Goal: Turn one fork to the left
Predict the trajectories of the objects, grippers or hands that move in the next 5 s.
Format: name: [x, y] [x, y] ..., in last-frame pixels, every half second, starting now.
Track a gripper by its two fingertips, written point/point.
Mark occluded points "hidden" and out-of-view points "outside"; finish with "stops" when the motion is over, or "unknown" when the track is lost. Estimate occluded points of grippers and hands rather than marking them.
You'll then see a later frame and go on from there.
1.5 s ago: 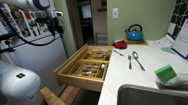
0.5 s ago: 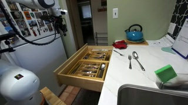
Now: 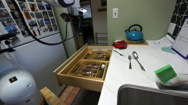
gripper: [80, 36]/[77, 33] [90, 39]/[90, 35] [98, 45]/[100, 41] [101, 46]/[104, 41] [105, 46]/[109, 42] [110, 49]/[115, 46] [113, 51]/[118, 48] [114, 53]/[120, 50] [115, 53]/[119, 51] [118, 53]/[118, 53] [117, 50]/[118, 50]

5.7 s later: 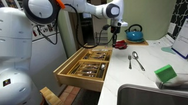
silver fork: [113, 47] [114, 50] [117, 50] [118, 51] [118, 52] [120, 55] [122, 57] [123, 59] [125, 60] stops
gripper: [114, 48]/[114, 47] [116, 52]/[116, 51] [119, 51]/[118, 51] [119, 52]/[118, 52] [119, 53]/[118, 53] [121, 55]/[120, 55] [123, 58]/[122, 58] [124, 60]/[123, 59] [126, 61]/[125, 61] [129, 60]/[123, 59] [125, 50]/[115, 49]

